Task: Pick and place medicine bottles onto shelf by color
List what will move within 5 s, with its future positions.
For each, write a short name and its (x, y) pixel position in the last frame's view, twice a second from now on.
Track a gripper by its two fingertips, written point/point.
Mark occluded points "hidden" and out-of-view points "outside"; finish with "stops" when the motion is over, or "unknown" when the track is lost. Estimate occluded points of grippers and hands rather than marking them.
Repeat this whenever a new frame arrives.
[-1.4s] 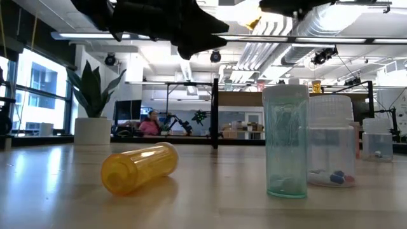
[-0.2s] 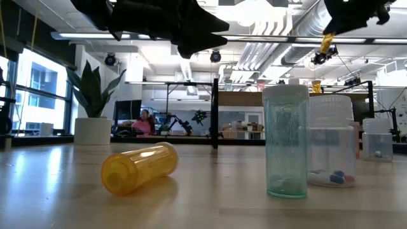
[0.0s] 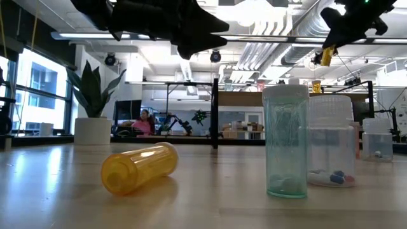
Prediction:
amber pill bottle with white cap: (328, 55) (327, 66) (327, 77) (325, 83) (324, 83) (329, 83) (338, 88) stops
robot's right gripper: (324, 49)/(329, 50) (321, 71)/(327, 70) (324, 83)/(330, 82) (320, 83)/(326, 82) (319, 83)/(326, 83) (318, 85)/(328, 84) (317, 83)/(326, 82) (332, 76)/(341, 76) (340, 77)/(350, 77) (336, 75)/(346, 75) (334, 84)/(344, 83)

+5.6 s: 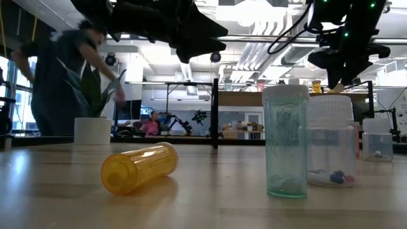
amber pill bottle with white cap: (336, 90) (337, 90) (337, 90) (336, 90) (327, 88) (295, 70) (269, 67) (264, 83) (253, 71) (248, 69) (237, 69)
robot's left gripper: (226, 47)/(228, 35) (226, 47)/(228, 35) (226, 47)/(228, 35) (225, 48)/(228, 36) (223, 57)/(225, 44) (222, 59)/(225, 44) (218, 67)/(223, 47) (218, 85)/(225, 66) (229, 81)/(236, 60) (230, 80)/(235, 58) (232, 86)/(238, 64)
robot's right gripper: (331, 88)/(341, 86) (335, 91)/(345, 88) (335, 91)/(346, 88) (337, 90)/(344, 88) (333, 91)/(338, 90) (303, 75)/(305, 75) (278, 72)/(277, 71) (285, 97)/(279, 92) (270, 77)/(263, 73) (265, 77)/(259, 72) (252, 76)/(247, 71)

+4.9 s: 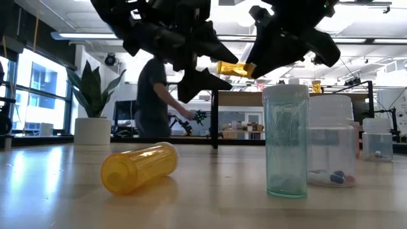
amber pill bottle with white cap: (237, 69) (237, 69) (236, 71) (235, 72) (242, 58) (247, 24) (247, 6) stops
robot's left gripper: (232, 87)/(237, 65) (232, 87)/(237, 65) (233, 82)/(236, 71) (234, 80)/(235, 72) (240, 69)/(241, 62) (252, 20)/(252, 13) (255, 6)/outside stops
robot's right gripper: (252, 76)/(247, 71) (252, 76)/(247, 71) (252, 76)/(247, 71) (252, 76)/(246, 69) (248, 40)/(243, 33) outside outside outside outside outside outside

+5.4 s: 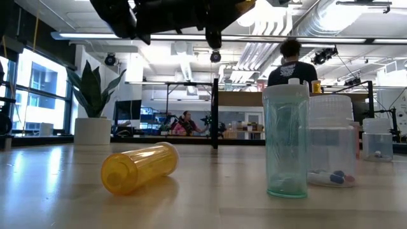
amber pill bottle with white cap: (247, 4) (247, 3) (247, 4) (247, 6) (255, 7) (288, 17) (312, 41) (328, 64) (330, 72) (334, 78) (331, 83)
robot's left gripper: (255, 5)/outside (255, 5)/outside (255, 8)/outside (255, 11)/(255, 0) (250, 20)/(250, 5) (244, 31)/(245, 17) stops
robot's right gripper: outside outside outside outside outside/(255, 3) (288, 9)/(291, 10) (315, 43)/(320, 43) (325, 61)/(330, 61) (323, 70)/(328, 69) (331, 81)/(337, 80) (326, 80)/(331, 80)

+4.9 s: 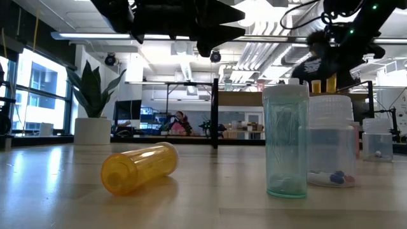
robot's left gripper: (245, 31)/(246, 18) (245, 32)/(246, 18) (245, 32)/(246, 18) (245, 32)/(246, 18) (244, 36)/(245, 22) (224, 42)/(226, 30) (199, 60)/(199, 50) (215, 57)/(206, 44) (252, 103)/(242, 96) (271, 108)/(261, 98) (277, 104)/(270, 92)
robot's right gripper: (326, 78)/(332, 78) (323, 83)/(328, 83) (321, 84)/(330, 83) (321, 74)/(330, 73) (314, 60)/(320, 64) (301, 34)/(301, 43) (296, 16)/(294, 26) (295, 20)/(293, 31) (290, 28)/(289, 38) stops

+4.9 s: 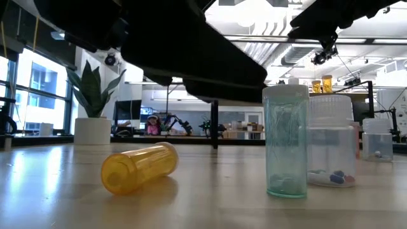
teal pill bottle with white cap: (286, 141) (288, 141) (289, 141) (289, 141) (288, 141) (285, 8) (261, 27) (238, 47) (232, 60) (231, 72) (230, 81)
robot's left gripper: (277, 104)/(270, 92) (297, 123)/(295, 115) (309, 128)/(309, 122) (317, 118)/(317, 112) (316, 118)/(316, 113) outside (246, 20)/(248, 16) (231, 38)/(234, 35) (230, 70)/(234, 68) (229, 77)/(233, 75) (230, 78)/(234, 77)

